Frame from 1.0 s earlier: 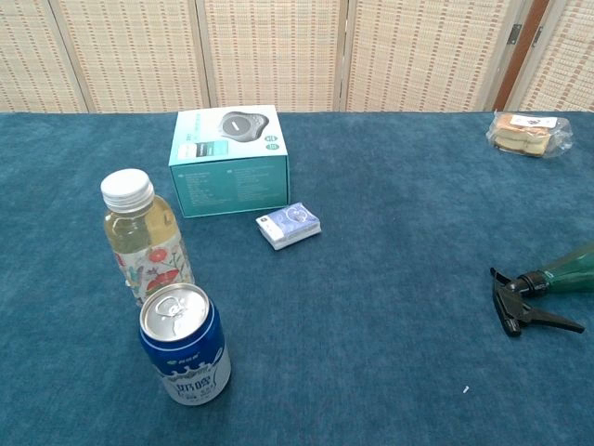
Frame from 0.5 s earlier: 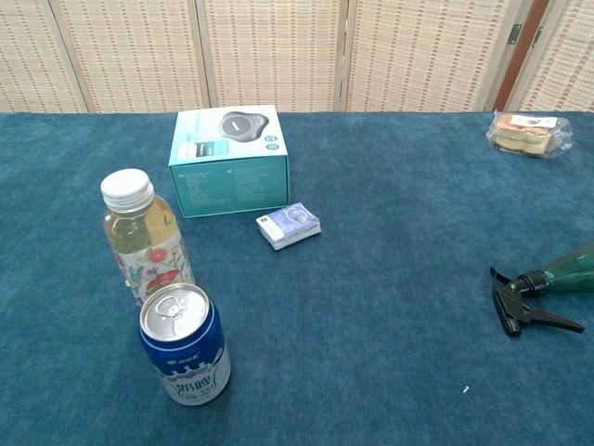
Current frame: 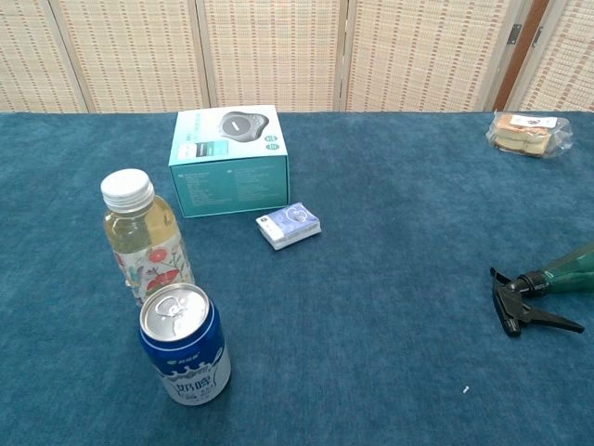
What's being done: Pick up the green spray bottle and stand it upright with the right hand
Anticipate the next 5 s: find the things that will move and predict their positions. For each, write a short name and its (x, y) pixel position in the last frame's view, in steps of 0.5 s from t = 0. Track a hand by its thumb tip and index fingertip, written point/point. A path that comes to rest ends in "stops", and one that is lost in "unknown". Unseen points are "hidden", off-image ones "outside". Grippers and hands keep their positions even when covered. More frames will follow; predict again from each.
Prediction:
green spray bottle: (555, 287) (555, 287) (555, 287) (555, 287) (555, 287) (555, 287) (552, 279) (548, 261) (548, 212) (559, 170) (579, 148)
right robot hand: outside outside (592, 264)/(546, 196) (590, 290)/(521, 222) (585, 299)/(518, 236) (566, 300)/(510, 252) (558, 293)/(517, 256) (551, 277)/(517, 237) (544, 230)/(516, 184) (549, 170)/(529, 126) (573, 103)/(544, 80)

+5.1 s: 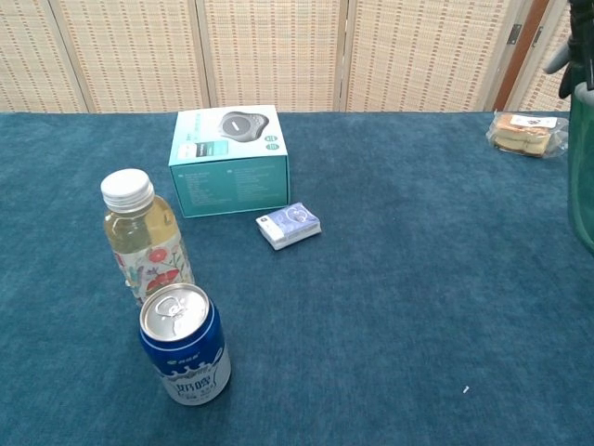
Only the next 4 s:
green spray bottle: (583, 144) (558, 163) (545, 178) (539, 208) stops
right robot hand: (577, 90)/(547, 71) (583, 61)/(548, 32) (592, 82)/(592, 23) (592, 138)/(564, 85) (580, 140)/(550, 91) (582, 138)/(562, 58) (592, 149)/(588, 42) outside outside

